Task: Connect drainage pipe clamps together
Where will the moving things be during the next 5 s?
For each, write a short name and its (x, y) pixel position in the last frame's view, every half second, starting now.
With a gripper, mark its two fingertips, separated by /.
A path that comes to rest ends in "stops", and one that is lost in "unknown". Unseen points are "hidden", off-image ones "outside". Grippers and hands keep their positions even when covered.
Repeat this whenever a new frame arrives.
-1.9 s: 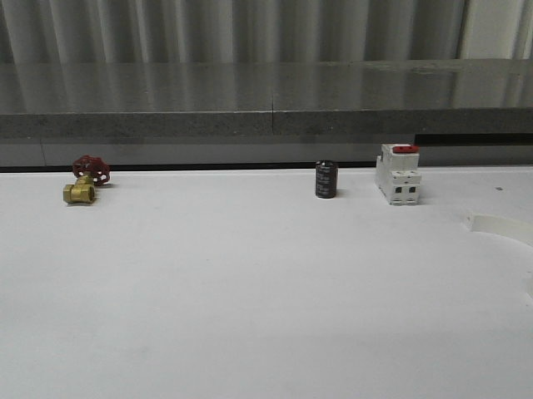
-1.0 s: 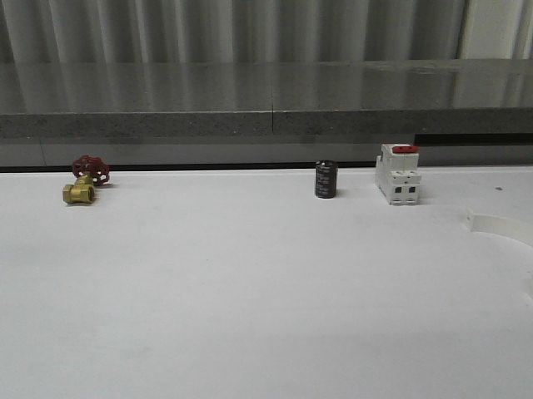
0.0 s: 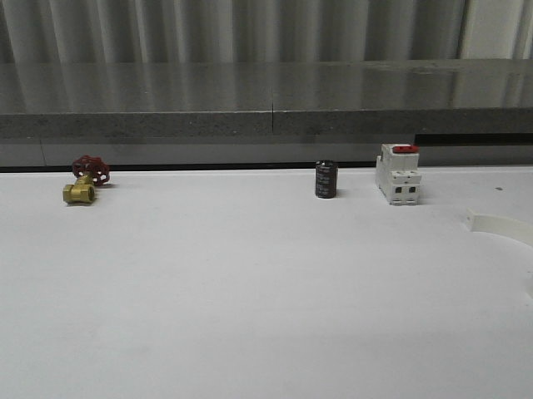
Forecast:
white half-ring pipe clamp: hidden hidden hidden hidden hidden hidden hidden hidden (50, 156) (104, 186) (182, 228)
robot's left gripper: outside outside outside outside outside outside outside outside outside (96, 161)/(110, 159) (151, 241)/(165, 239)

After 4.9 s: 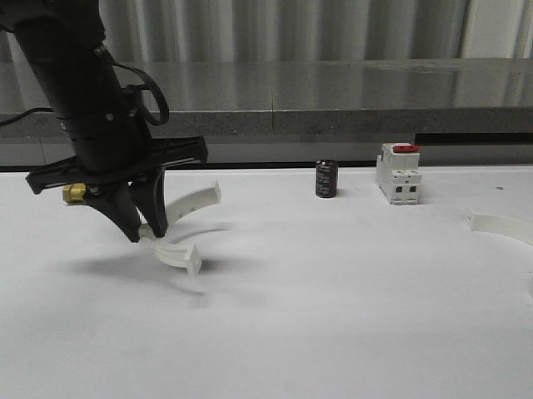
white half-ring pipe clamp: (179, 228) (197, 227) (204, 245) (207, 255) stops
robot's left gripper: (146, 238)/(160, 236) (167, 239)/(181, 237) (174, 260)/(188, 258) (150, 261)/(213, 252) (128, 144)/(191, 143) outside/(2, 14) outside outside outside stops

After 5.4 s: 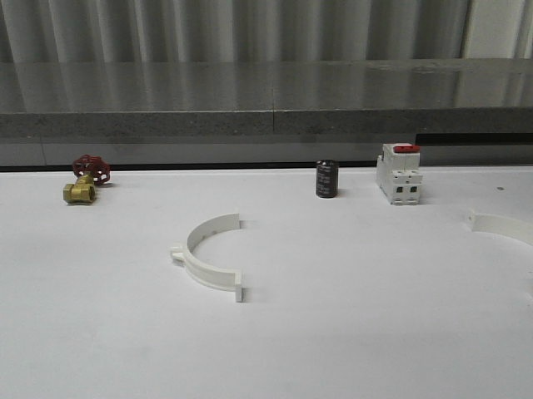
white half-ring pipe clamp: (521, 251) (521, 251) (521, 251) (520, 251) (507, 246) (432, 242) (320, 240) (290, 249) (280, 253) stops
robot's right gripper: outside outside outside outside outside (431, 237)/(453, 239) (325, 232)/(344, 232) (306, 247)/(325, 247) (295, 248)/(313, 249) (294, 248)/(312, 249) (280, 246)/(319, 249)

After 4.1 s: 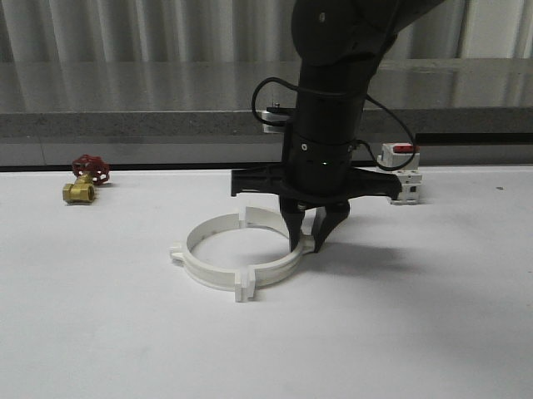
robot's right gripper: (294, 248)/(313, 249) (293, 248)/(313, 249) (280, 246)/(320, 249) (288, 197)/(329, 198) (410, 56)/(457, 58) outside outside outside outside outside outside

